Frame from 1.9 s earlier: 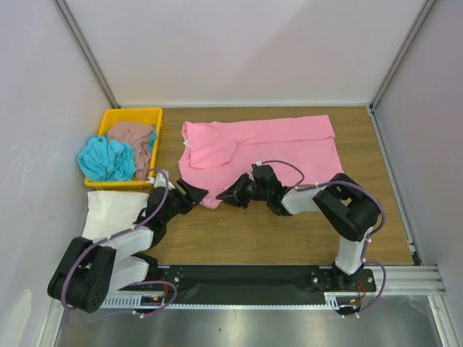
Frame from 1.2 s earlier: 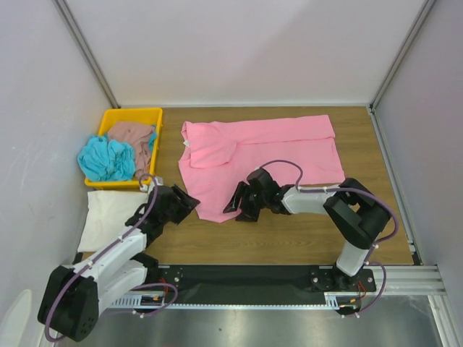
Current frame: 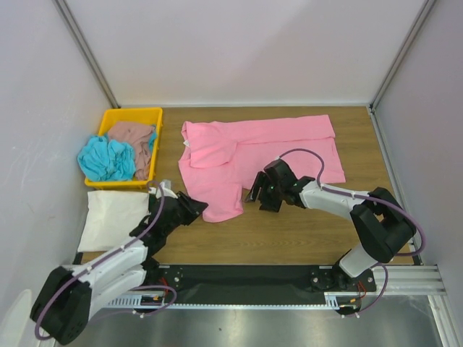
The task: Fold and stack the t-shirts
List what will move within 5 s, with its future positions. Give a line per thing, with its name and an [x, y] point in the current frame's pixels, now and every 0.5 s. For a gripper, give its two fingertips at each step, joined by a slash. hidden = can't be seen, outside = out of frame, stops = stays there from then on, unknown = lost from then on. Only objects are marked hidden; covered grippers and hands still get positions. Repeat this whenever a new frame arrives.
pink t-shirt: [255, 158] [255, 158] [255, 158] [255, 158] [254, 158] [253, 160] [249, 165] [250, 166] [250, 166] [251, 169] [256, 177]
robot's left gripper: [203, 207]/[206, 204] [199, 220]/[203, 217] [198, 218]/[208, 211] [204, 218]/[213, 212] [203, 221]/[204, 220] [200, 224]/[200, 224] [194, 230]/[194, 230] [191, 229]/[191, 229] [189, 228]/[189, 228] [188, 226]/[188, 226] [184, 228]/[184, 228]
robot's right gripper: [246, 200]/[260, 207] [250, 200]/[264, 207] [241, 198]/[255, 202] [232, 204]/[243, 206] [240, 206]/[242, 207] [244, 206]/[255, 209] [312, 177]/[324, 189] [336, 187]/[345, 197] [339, 182]/[346, 189] [342, 189]/[342, 189] [353, 198]/[353, 198]

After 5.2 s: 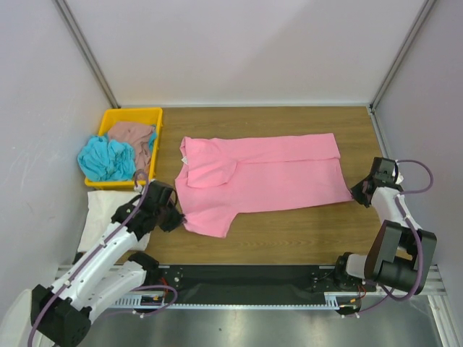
pink t-shirt: [257, 178] [260, 170] [260, 166] [260, 162] stops
robot's left gripper: [184, 220]/[184, 220] [185, 187]/[185, 187] [192, 164]/[192, 164] [195, 149]/[195, 149] [192, 140]/[192, 140] [193, 140]/[193, 140] [196, 140]/[196, 140] [198, 145]/[198, 145] [181, 141]/[195, 130] [180, 159]/[195, 148] [186, 174]/[200, 162]
robot's right gripper: [355, 196]/[355, 196] [354, 183]/[354, 183] [353, 170]/[353, 170] [347, 161]/[347, 161] [346, 156]/[346, 156] [343, 157]/[343, 157] [341, 150]/[343, 151] [332, 135]/[339, 142] [266, 127]/[275, 132] [224, 144]/[236, 149] [213, 164]/[224, 171]

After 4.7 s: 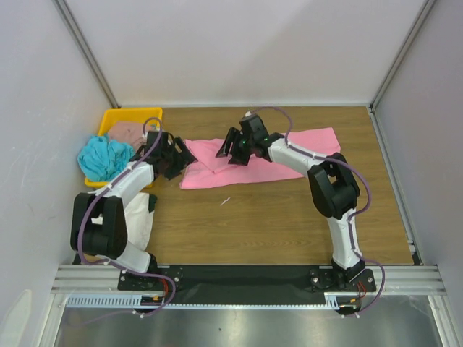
robot's left gripper: [181, 172]/[196, 160] [188, 174]/[201, 162] [190, 181]/[203, 170] stops
robot's right gripper: [218, 156]/[230, 161] [212, 165]/[223, 172] [215, 167]/[217, 168] [223, 155]/[224, 157] [238, 140]/[239, 142] [212, 144]/[223, 152] [202, 154]/[216, 163] [205, 155]/[217, 162] [212, 155]/[222, 160] [219, 140]/[230, 143] [213, 151]/[224, 151]

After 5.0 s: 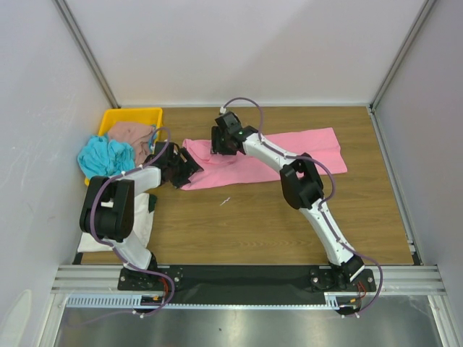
robot's right gripper: [213, 152]/[224, 152] [216, 150]/[226, 150] [216, 152]/[222, 152] [223, 149]/[223, 149] [233, 140]/[233, 140] [223, 136]/[239, 136] [236, 148]/[248, 147] [233, 153]/[240, 150] [235, 156]/[239, 154] [235, 156]/[237, 156] [240, 156]/[240, 156]

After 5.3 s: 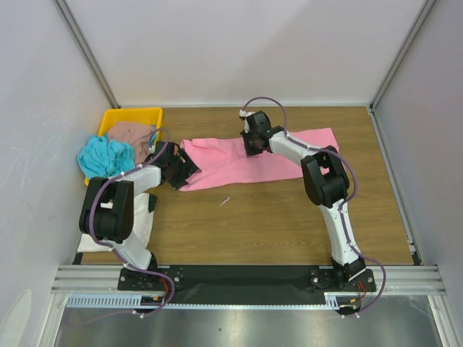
robot's left gripper: [187, 183]/[200, 171] [186, 183]/[199, 172] [183, 189]/[196, 177] [183, 189]/[196, 177] [183, 189]/[196, 177] [183, 189]/[196, 177] [180, 165]/[195, 154] [181, 146]/[196, 138] [182, 155]/[196, 149] [183, 158]/[195, 153] [187, 162]/[193, 159]
robot's right gripper: [248, 154]/[248, 154] [244, 154]/[247, 154] [227, 155]/[234, 154] [228, 159]/[232, 158] [235, 157]/[235, 157] [238, 156]/[238, 156] [227, 135]/[236, 134] [228, 141]/[236, 141] [227, 145]/[234, 146] [227, 148]/[231, 148] [227, 149]/[228, 149]

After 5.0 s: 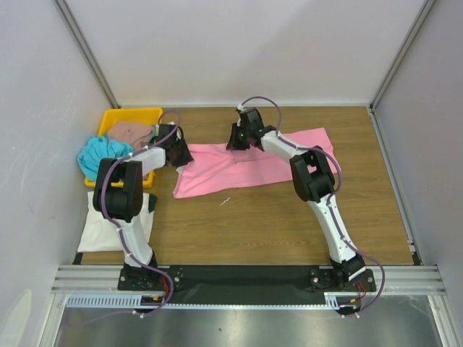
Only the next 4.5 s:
robot's left gripper: [187, 162]/[193, 159] [188, 161]/[188, 161] [186, 161]/[186, 161] [185, 161]/[187, 160] [195, 141]/[209, 134] [210, 176]/[222, 166] [209, 176]/[221, 166] [206, 178]/[218, 168] [202, 173]/[213, 162] [206, 154]/[218, 144]
robot's right gripper: [227, 149]/[228, 149] [230, 147]/[230, 147] [233, 145]/[233, 145] [229, 141]/[241, 142] [282, 117]/[301, 124] [296, 135]/[315, 141] [300, 131]/[319, 139] [297, 137]/[315, 143] [307, 151]/[325, 159] [302, 182]/[320, 192]

